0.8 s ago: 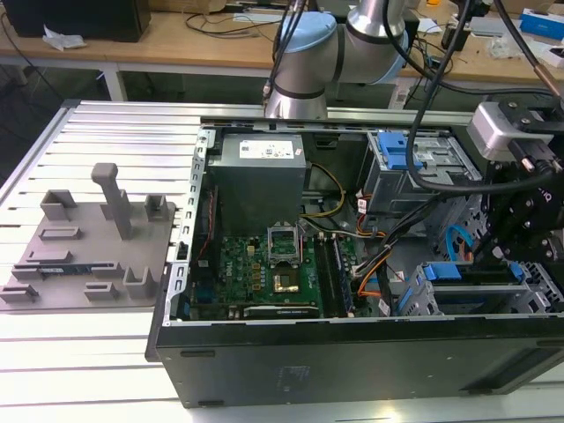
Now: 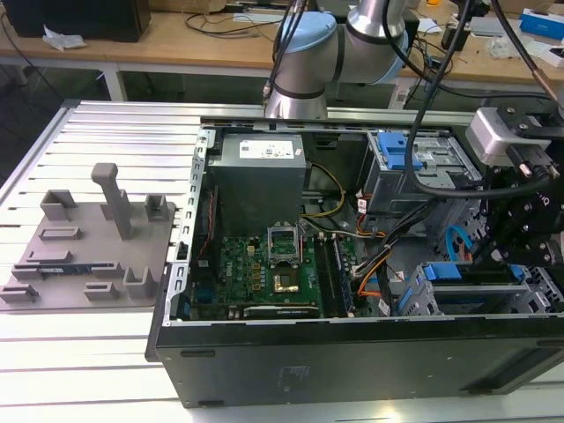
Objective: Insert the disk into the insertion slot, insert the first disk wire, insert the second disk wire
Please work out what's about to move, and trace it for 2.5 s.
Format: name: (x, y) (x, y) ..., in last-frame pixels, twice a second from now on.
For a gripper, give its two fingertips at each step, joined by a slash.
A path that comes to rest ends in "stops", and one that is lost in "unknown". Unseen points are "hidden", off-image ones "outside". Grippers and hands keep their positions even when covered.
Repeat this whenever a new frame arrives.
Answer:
gripper: (484, 256)/(486, 261) (482, 259)/(485, 263) (480, 258)/(484, 267) (490, 240)/(498, 256) (503, 230)/(506, 235) (504, 232)/(505, 233)

